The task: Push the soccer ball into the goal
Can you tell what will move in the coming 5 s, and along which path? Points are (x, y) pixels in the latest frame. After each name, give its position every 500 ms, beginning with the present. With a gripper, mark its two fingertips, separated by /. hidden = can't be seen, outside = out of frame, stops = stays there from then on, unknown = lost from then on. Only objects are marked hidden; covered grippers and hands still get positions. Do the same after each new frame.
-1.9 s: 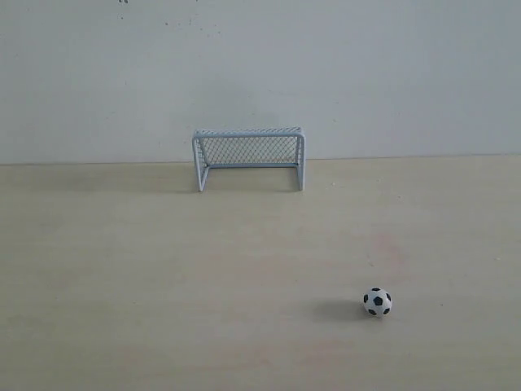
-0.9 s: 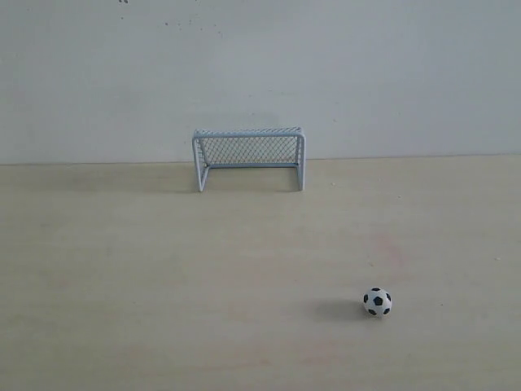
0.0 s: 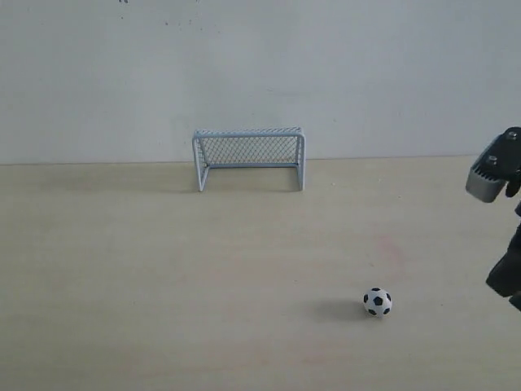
robot's right gripper: (494, 285)/(494, 285) (443, 342)/(443, 341) (405, 306)/(405, 306) (399, 295)/(399, 294) (399, 295)/(398, 294) (378, 295)/(378, 295) (471, 231)/(471, 231) outside (455, 263)/(455, 263) (422, 303)/(421, 303) (428, 341)/(428, 341)

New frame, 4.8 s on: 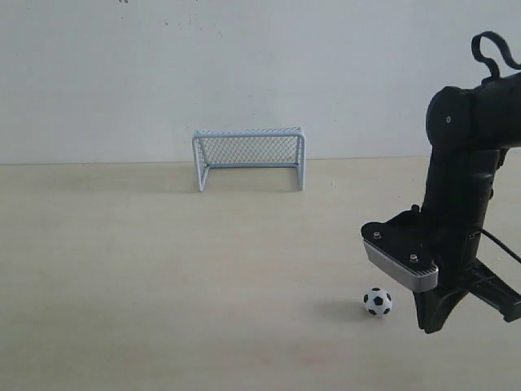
black and white soccer ball: (378, 302) (378, 302) (378, 302) (363, 289) (287, 223) (211, 181) (237, 206) (259, 229) (286, 278) (314, 331) (342, 385)
robot's right gripper: (429, 330)/(429, 329) (419, 330)/(419, 330) (401, 324)/(400, 323) (422, 341)/(422, 341) (338, 242)/(338, 242) (370, 241)/(370, 241) (478, 203)/(478, 202) outside outside outside outside

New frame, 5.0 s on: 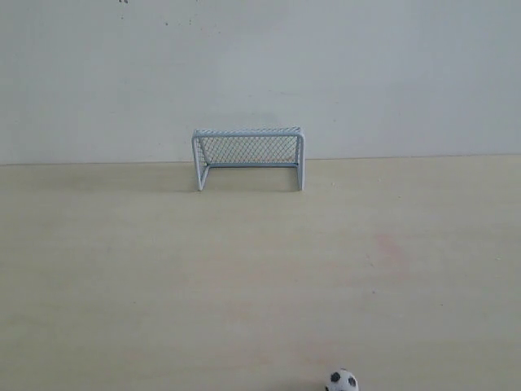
black and white soccer ball: (342, 385) hidden hidden hidden (313, 389) hidden hidden hidden hidden hidden hidden

